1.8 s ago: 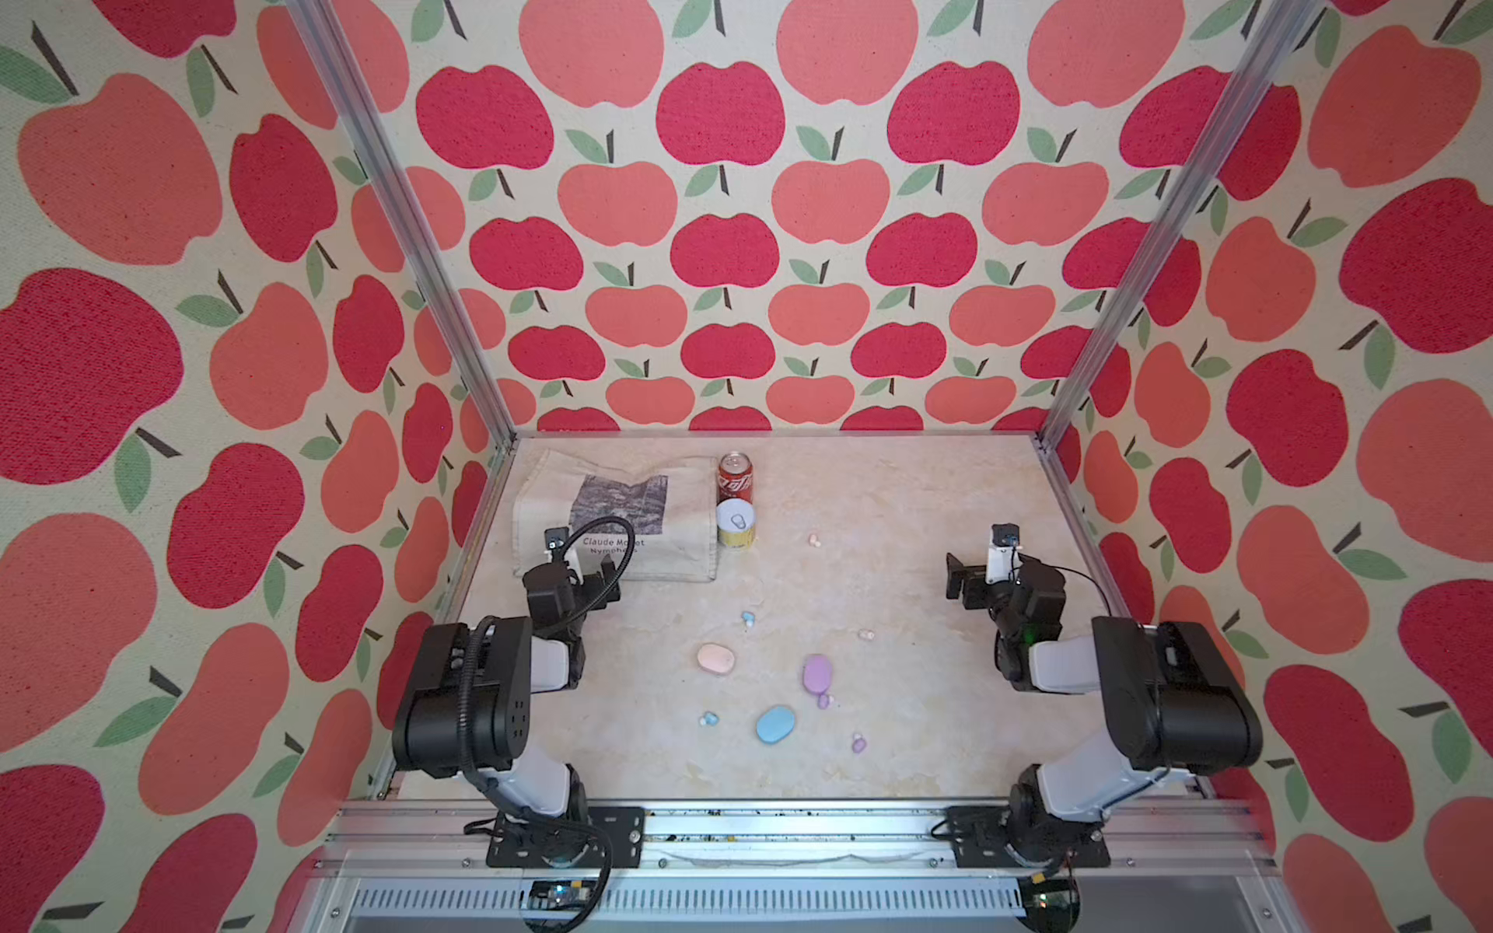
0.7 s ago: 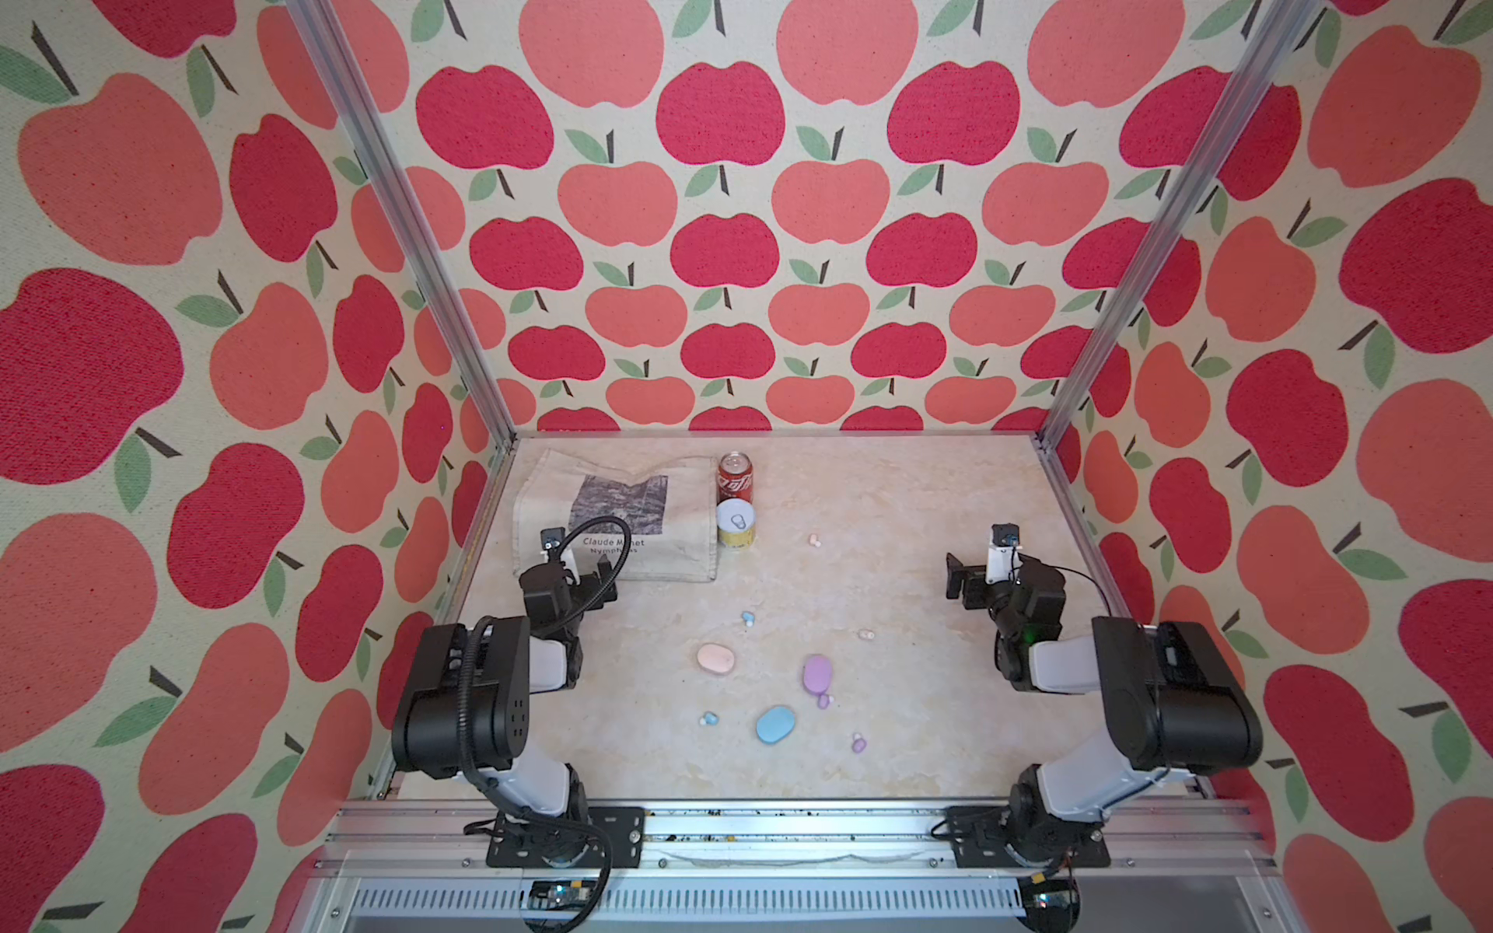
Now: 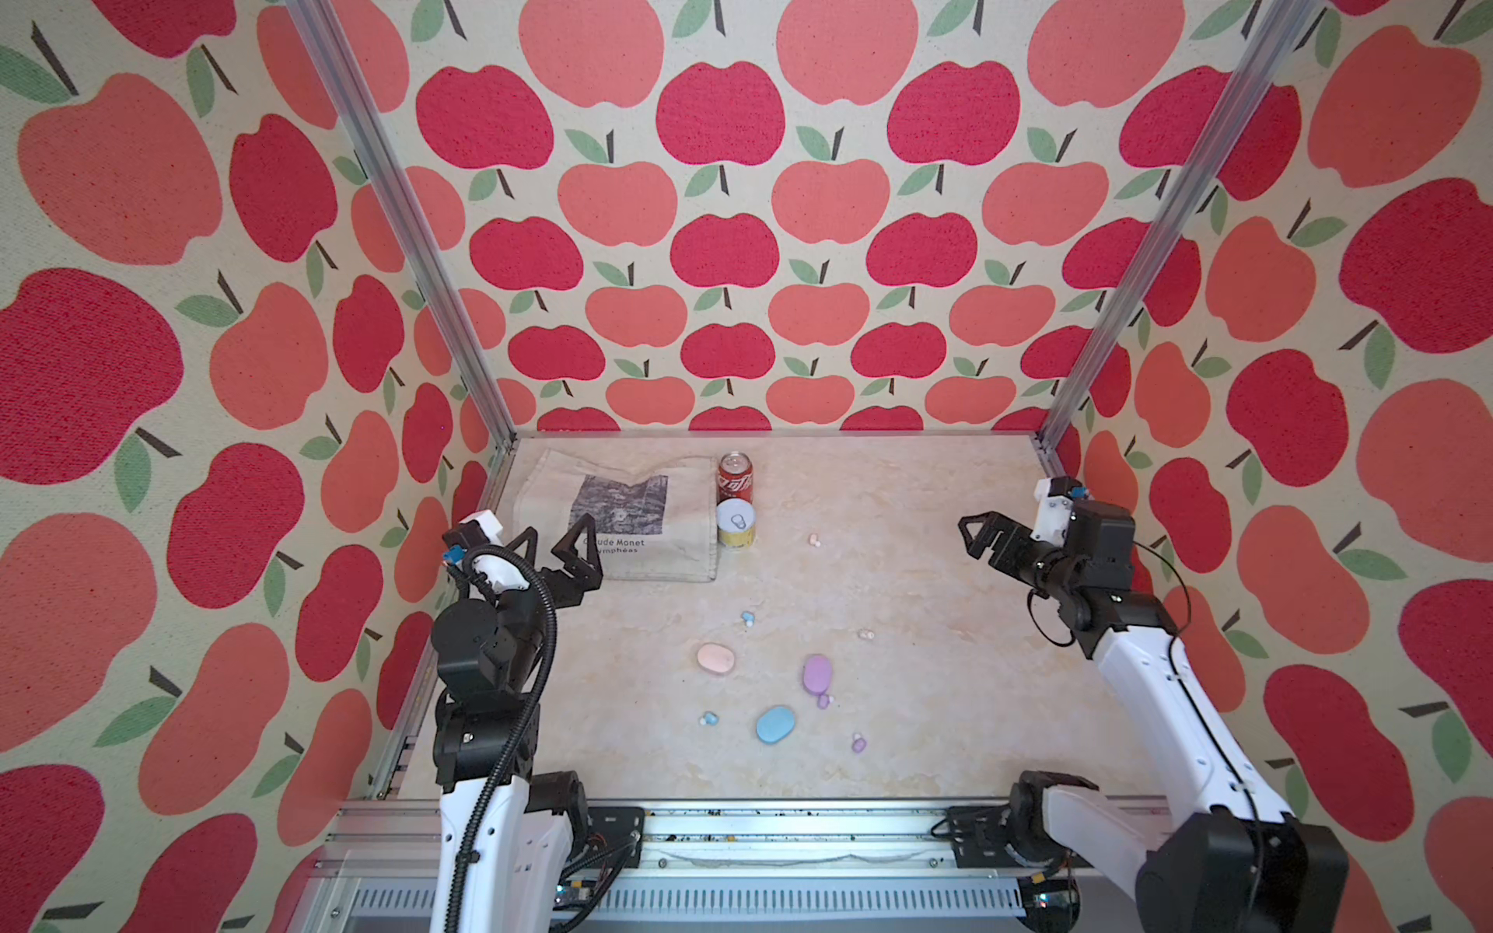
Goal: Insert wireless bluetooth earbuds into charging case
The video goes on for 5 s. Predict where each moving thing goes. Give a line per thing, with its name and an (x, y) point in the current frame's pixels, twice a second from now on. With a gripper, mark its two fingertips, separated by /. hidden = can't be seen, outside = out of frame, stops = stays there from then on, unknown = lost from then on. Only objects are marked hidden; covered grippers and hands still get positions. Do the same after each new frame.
purple charging case: (817, 674) (817, 674) (817, 674) (817, 674) (814, 673) (809, 633) (804, 589) (800, 582) stops
robot's left gripper: (538, 532)/(592, 519) (675, 568)/(727, 605) (672, 576)/(723, 618) (671, 578)/(722, 619) (672, 579)/(723, 621) (662, 570)/(717, 596) (701, 578)/(743, 569) (751, 591)/(786, 586) (773, 590)/(797, 585) (786, 586)/(797, 583) (786, 574)/(797, 565)
robot's right gripper: (958, 523)/(1003, 546) (837, 661)/(887, 665) (806, 677)/(844, 682) (800, 677)/(834, 680) (798, 681)/(825, 684) (796, 659)/(820, 658) (810, 600)/(829, 585) (791, 601)/(807, 584) (786, 600)/(802, 582) (788, 596)/(805, 581) (791, 569)/(812, 556)

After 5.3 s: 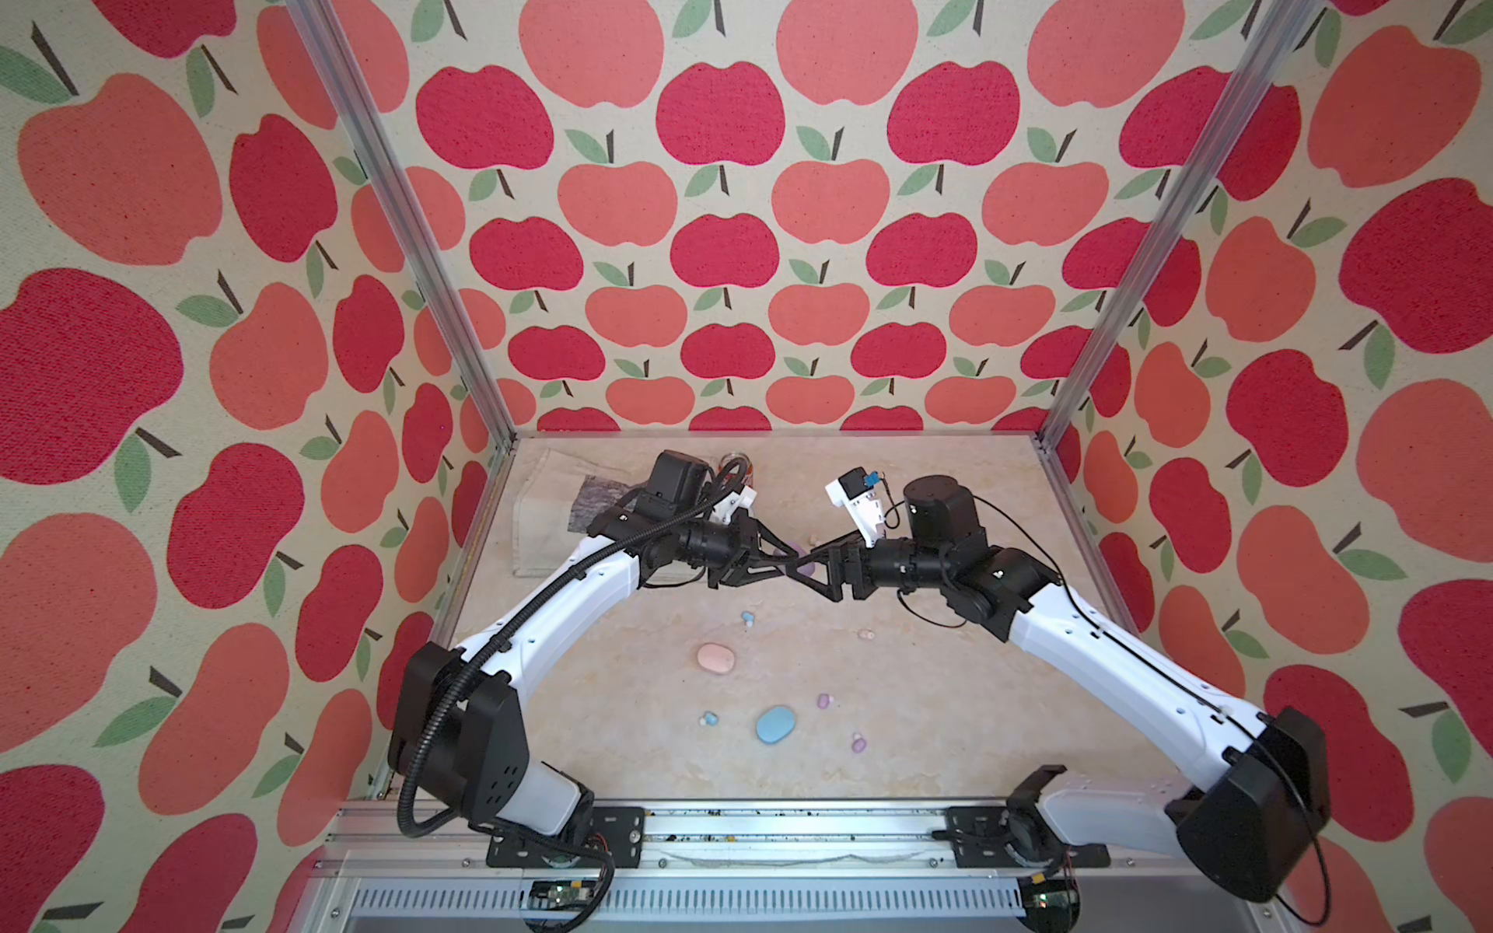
robot's left gripper: (787, 569)/(797, 559) (787, 568)/(796, 558) (787, 568)/(796, 557) (783, 566)/(799, 547) (732, 539)/(754, 557) (781, 565)/(789, 612) (806, 574)/(807, 622) (812, 578)/(813, 612) stops
robot's right gripper: (787, 569)/(811, 556) (788, 571)/(807, 562) (789, 570)/(803, 564) (789, 568)/(803, 562) (806, 568)/(815, 559) (825, 598)/(827, 578) (825, 602)/(826, 578) (821, 605)/(822, 581) (820, 605)/(821, 582) (818, 603)/(822, 570) (826, 573)/(834, 542)

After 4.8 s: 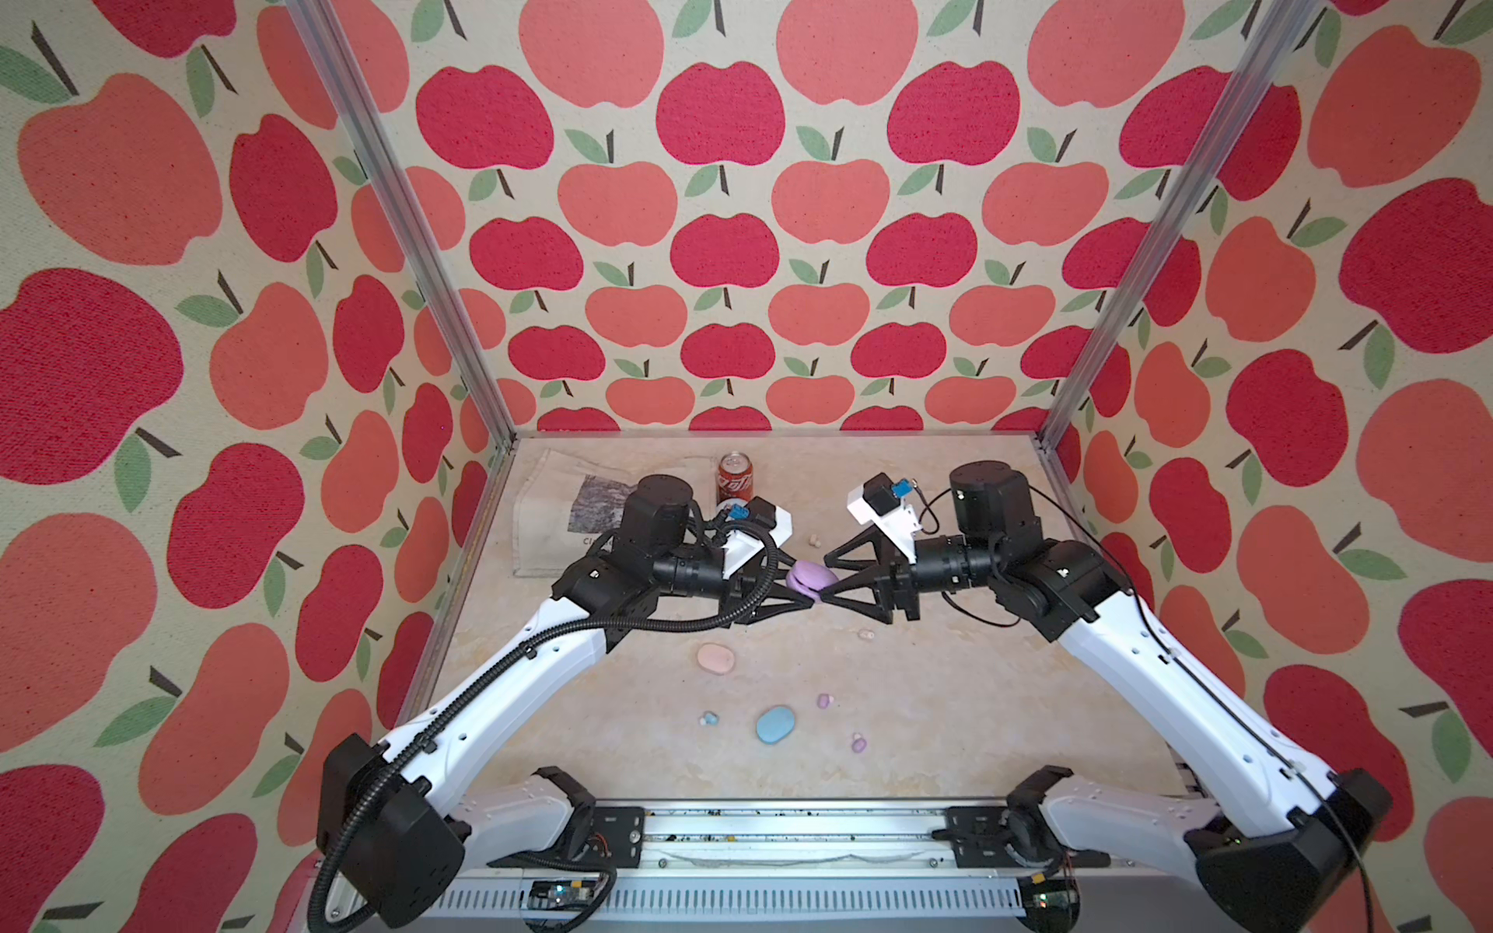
purple charging case: (812, 578) (818, 573) (823, 569) (827, 569) (830, 569) (809, 565) (746, 558) (712, 565) (703, 561) stops
robot's left gripper: (810, 576)/(812, 603) (816, 583)/(818, 610) (820, 569)/(823, 596) (801, 527)/(818, 571) (827, 526)/(835, 549) (821, 535)/(824, 541) (726, 541)/(731, 544) (692, 550)/(697, 552) stops
robot's right gripper: (822, 592)/(827, 561) (828, 568)/(835, 545) (836, 556)/(837, 552) (852, 539)/(855, 535) (842, 551)/(844, 547) (845, 552)/(855, 535) (857, 616)/(870, 592) (824, 690)/(817, 657) (825, 707)/(815, 678) stops

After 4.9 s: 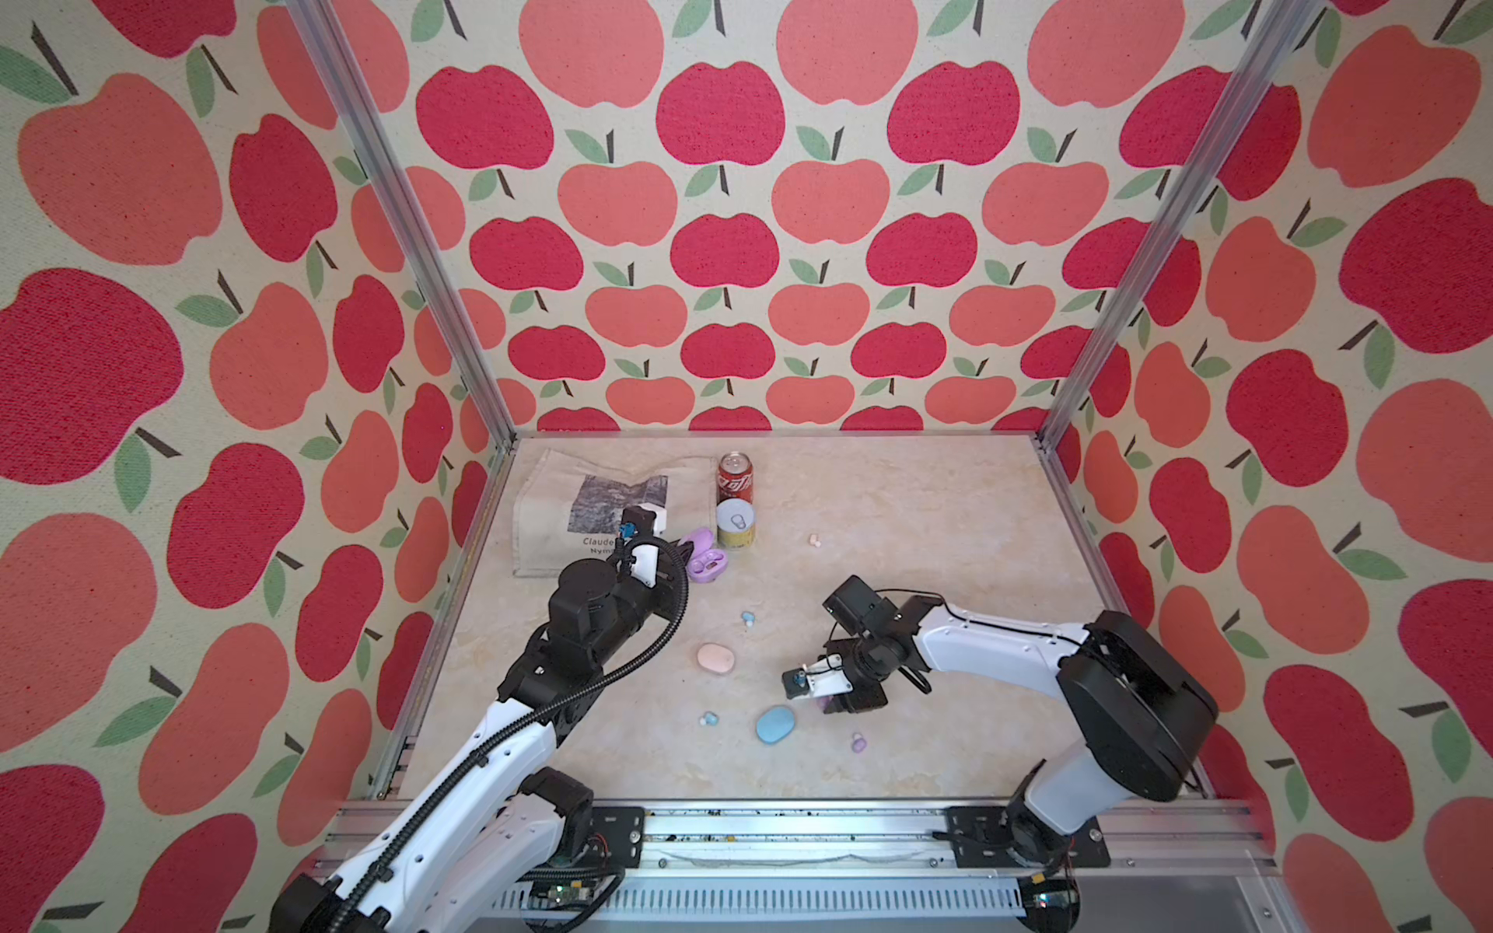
purple charging case: (702, 555) (702, 554) (704, 553) (707, 553) (707, 553) (708, 552) (709, 550) (711, 550) (725, 558) (761, 577) (782, 575)
purple earbud: (824, 700) (822, 697) (819, 667) (819, 618) (824, 622) (826, 625) (826, 625) (824, 627) (824, 620) (829, 587) (815, 568)
robot's left gripper: (685, 543)/(691, 545) (685, 540)/(690, 542) (683, 538)/(688, 540) (688, 539)/(693, 541) (689, 538)/(694, 541) (690, 538)/(695, 540) (691, 534)/(696, 536) (692, 535)/(698, 538) (703, 542)/(708, 545) (763, 572)/(766, 576) (788, 549)/(791, 553)
robot's right gripper: (827, 712)/(819, 689) (818, 705)/(815, 693) (809, 659)/(810, 652) (817, 614)/(822, 610) (822, 621)/(836, 618) (823, 616)/(842, 614) (824, 613)/(841, 616) (821, 622)/(832, 624) (823, 618)/(831, 619) (833, 574)/(840, 574) (815, 566)/(821, 566)

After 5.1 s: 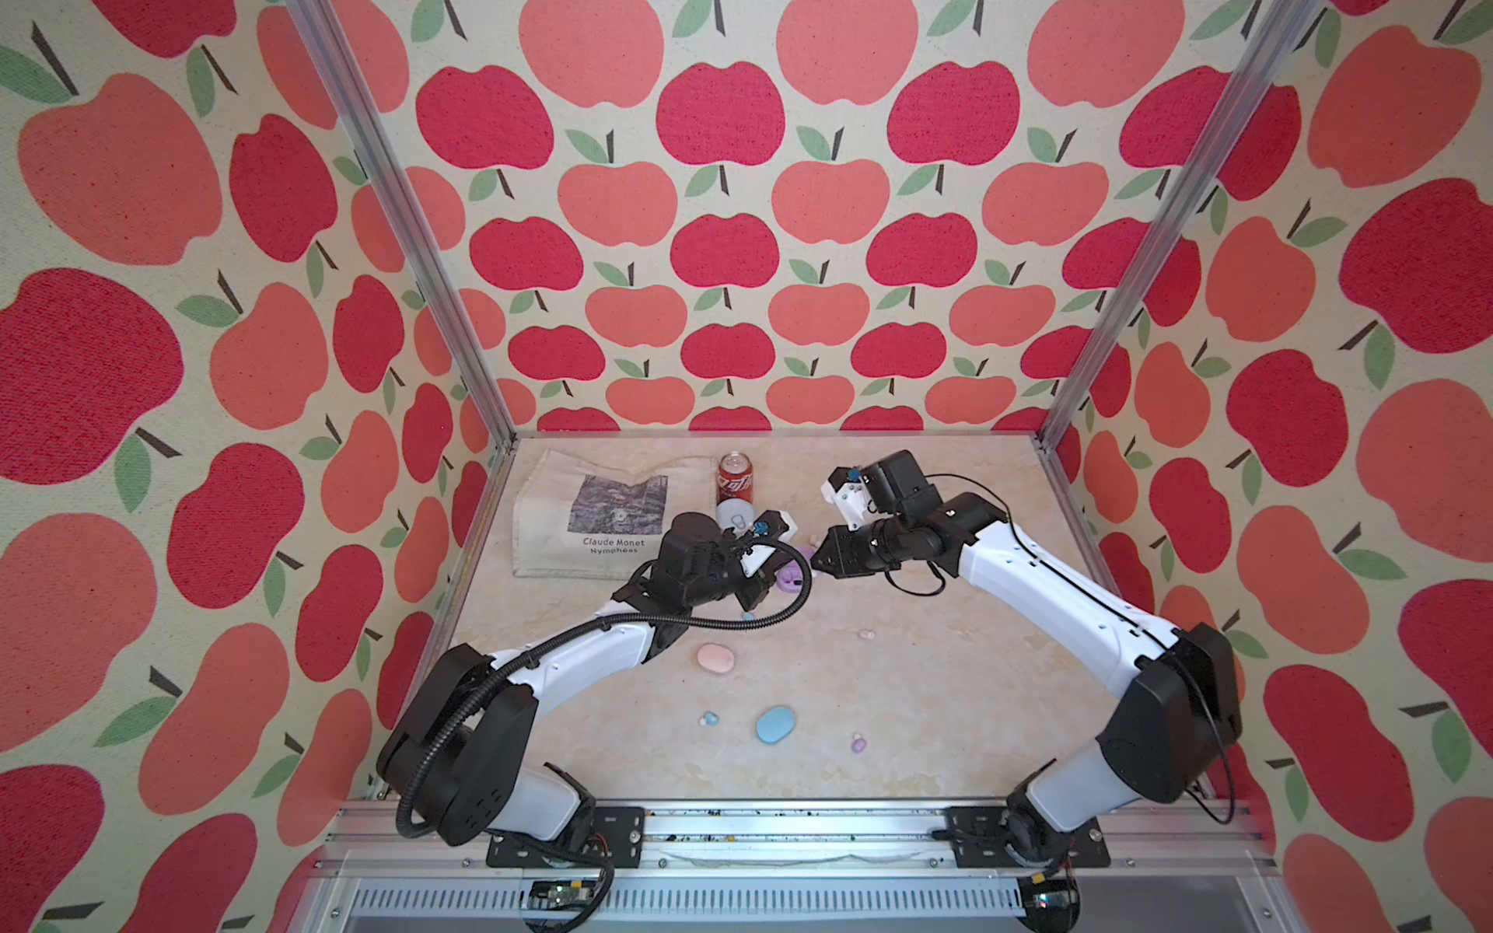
purple charging case: (786, 571) (788, 569) (788, 569) (789, 567) (791, 564) (787, 562) (773, 561) (760, 562) (748, 567) (741, 566) (737, 562)
purple earbud: (810, 564) (807, 564) (807, 564) (805, 564) (802, 564) (795, 564) (782, 564) (769, 567) (757, 572) (750, 571) (746, 567)
robot's left gripper: (790, 550)/(793, 555) (793, 548)/(796, 553) (792, 548)/(795, 553) (792, 547)/(796, 552) (794, 545)/(797, 550) (792, 542)/(795, 547) (787, 542)/(790, 546) (747, 541)/(751, 545) (736, 555)/(740, 558) (726, 550)/(730, 553) (721, 548)/(726, 551)
robot's right gripper: (812, 563)/(819, 563) (809, 563)/(815, 563) (807, 563)/(814, 562) (802, 563)/(813, 562) (801, 561)/(814, 561) (801, 560)/(814, 559) (808, 553)/(820, 553) (853, 619)/(870, 619) (847, 749)/(844, 729) (858, 759)/(846, 739) (859, 760)/(851, 746)

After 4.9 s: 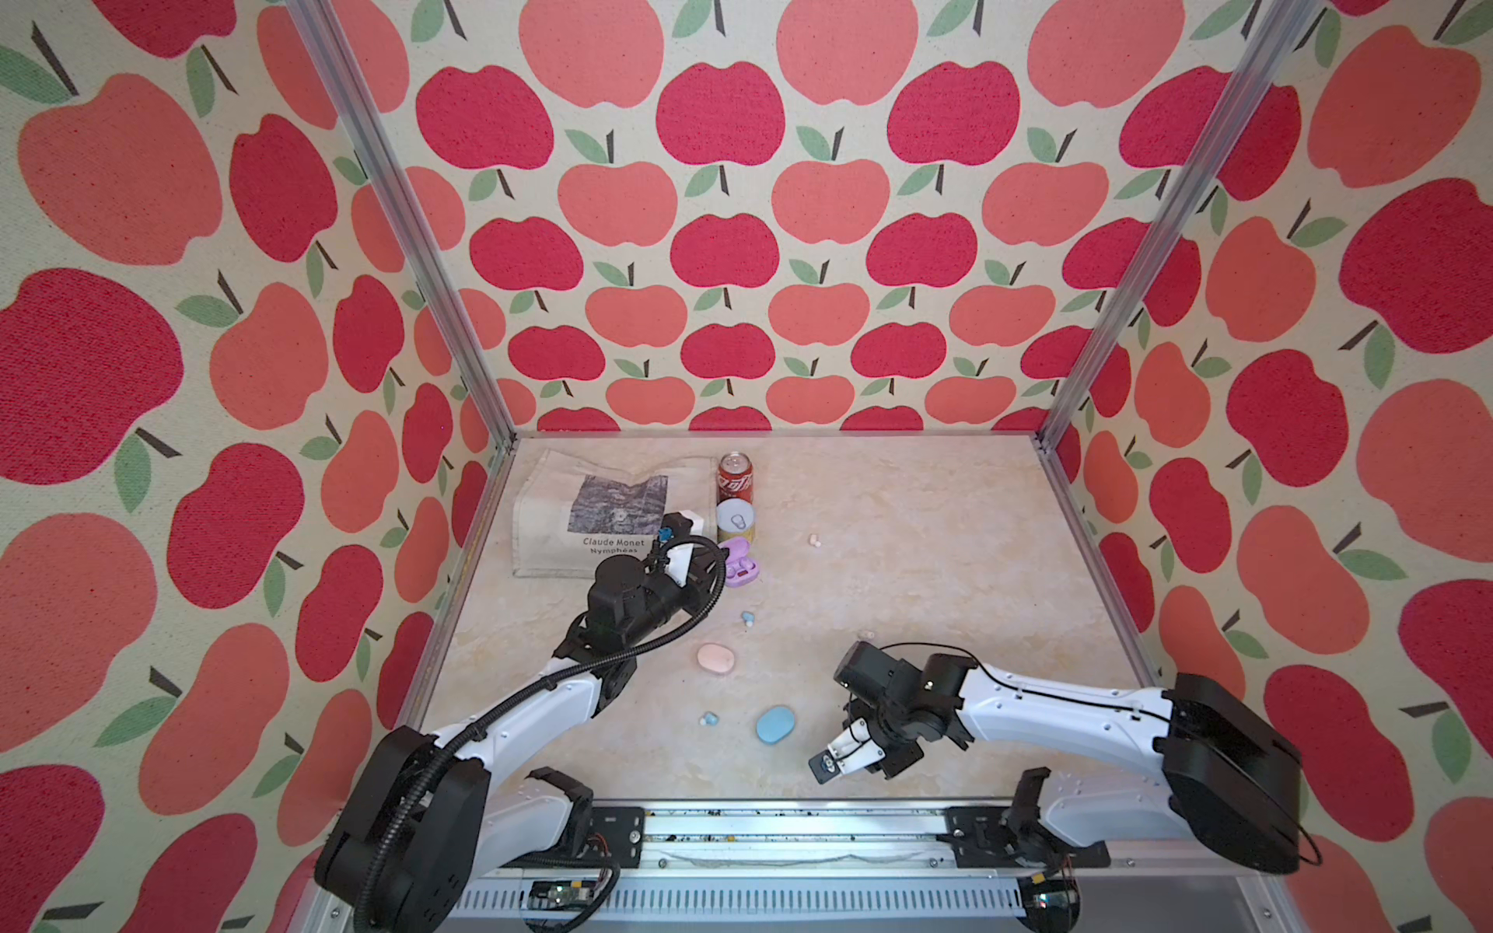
purple charging case: (737, 562) (735, 562) (739, 564) (750, 564) (774, 559) (798, 554) (804, 549) (809, 540) (810, 539) (811, 540) (829, 564)
purple earbud: (746, 567) (744, 567) (748, 569) (759, 569) (783, 564) (807, 558) (814, 553) hidden hidden hidden (842, 574)
purple earbud: hidden hidden (833, 655) (825, 631) (821, 585) (810, 545) (799, 539) (800, 539) (802, 541) (806, 550) (826, 576)
robot's left gripper: (722, 548)/(726, 551) (720, 547)/(724, 550) (725, 551)/(729, 554) (737, 549)/(741, 552) (759, 554)/(763, 557) (786, 537)/(790, 540) (795, 532)/(799, 535) (803, 522)/(807, 525) (803, 520)/(807, 523) (802, 522)/(806, 525) (811, 536)/(814, 540)
robot's right gripper: (860, 761)/(850, 744) (855, 748)/(851, 739) (835, 660)/(837, 653) (822, 626)/(827, 625) (832, 581)/(836, 582) (812, 545)/(815, 546) (800, 534)/(804, 535) (799, 534)/(802, 535) (798, 535)/(804, 535) (797, 527)/(809, 527) (876, 475)/(894, 477)

